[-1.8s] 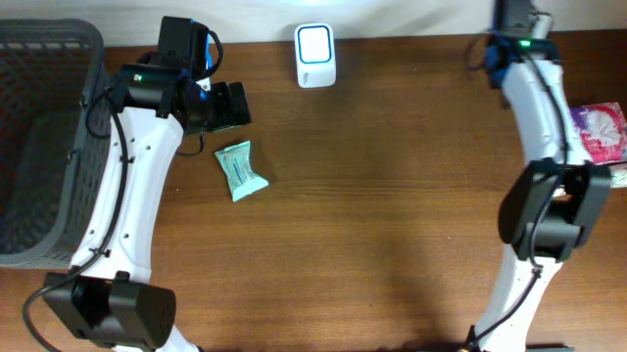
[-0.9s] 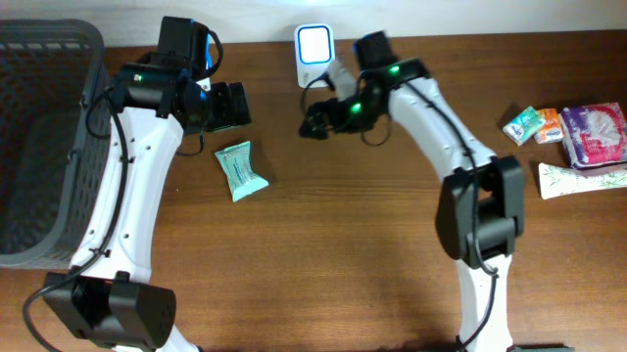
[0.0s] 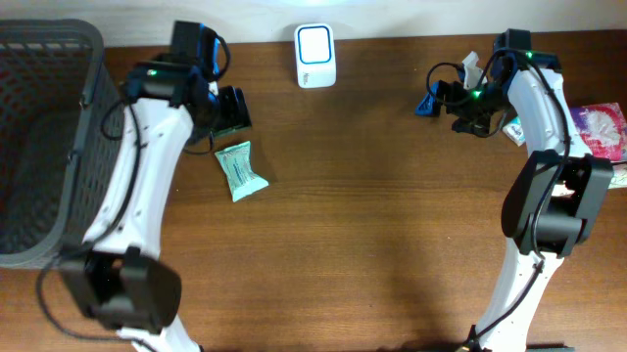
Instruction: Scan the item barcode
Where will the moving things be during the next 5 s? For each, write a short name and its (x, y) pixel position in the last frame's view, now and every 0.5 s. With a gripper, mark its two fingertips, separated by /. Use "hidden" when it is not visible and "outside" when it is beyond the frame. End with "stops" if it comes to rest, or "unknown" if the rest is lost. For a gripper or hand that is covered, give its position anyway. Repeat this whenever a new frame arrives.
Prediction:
mint green pouch: (240, 171) (259, 171) (335, 168) (335, 168) (335, 168) (336, 167) (342, 165) (355, 171) (362, 174) (349, 167) (351, 170)
robot's left gripper: (209, 135)/(244, 123) (251, 176)/(283, 166) (273, 131)/(320, 127) (192, 135)/(239, 127) stops
robot's right gripper: (417, 112)/(449, 125) (418, 112)/(450, 126) (418, 112)/(450, 126) (397, 122)/(424, 139) (324, 161)/(355, 153) (320, 176)/(340, 168) (341, 162)/(346, 163) (400, 156)/(426, 164) (339, 169)/(367, 163) (371, 166)/(375, 166) (331, 156)/(332, 156)

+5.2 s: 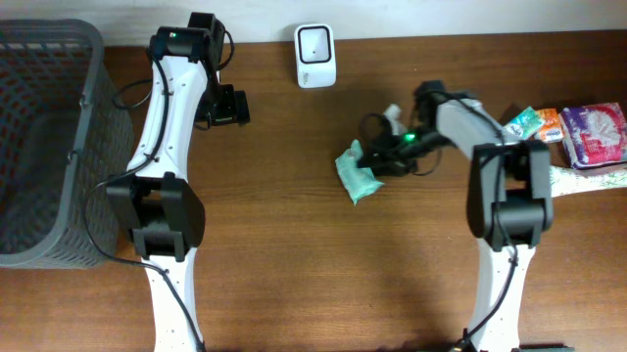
mint green pouch: (357, 173) (347, 147) (337, 122) (326, 96) (334, 91) (407, 155) (391, 160) (374, 153) (355, 94) (335, 36) (327, 46)
robot's right gripper: (357, 165)/(366, 171) (369, 173)/(391, 180) (353, 162)/(354, 162) (336, 91)/(336, 91) (341, 90)/(341, 90) (409, 159)/(413, 157) (352, 148)/(380, 132) (359, 159)/(381, 153) (363, 150)/(363, 150) (336, 8)/(336, 8) (325, 56)/(326, 56)

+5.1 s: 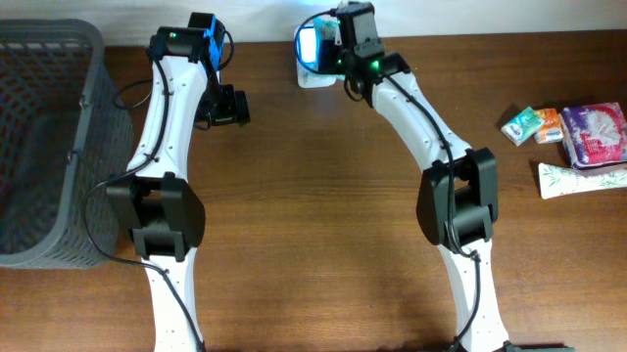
mint green pouch: (328, 47) (532, 125) (526, 145) (523, 157) stops
robot's right gripper: (328, 49)/(328, 49) (535, 111)/(536, 111) (542, 120)/(589, 145) (503, 169)/(572, 186) (482, 199)/(545, 214) (486, 222)/(551, 232) (428, 221)/(479, 206) (425, 216)/(477, 199) (426, 219)/(475, 206) (442, 213)/(493, 210) (442, 213)/(493, 210)

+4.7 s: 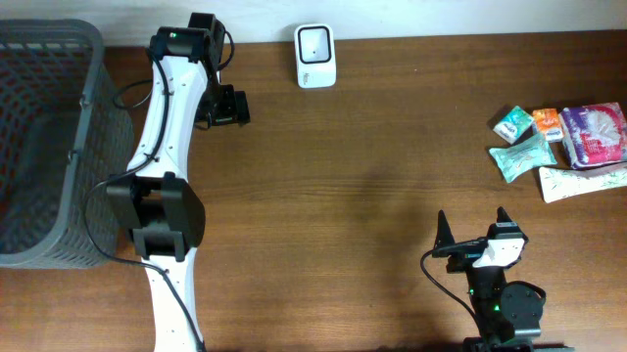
robot's left gripper: (194, 134)/(240, 125) (194, 134)/(240, 125) (217, 129)/(267, 128) (204, 201)/(257, 211) (157, 225)/(210, 220) stops

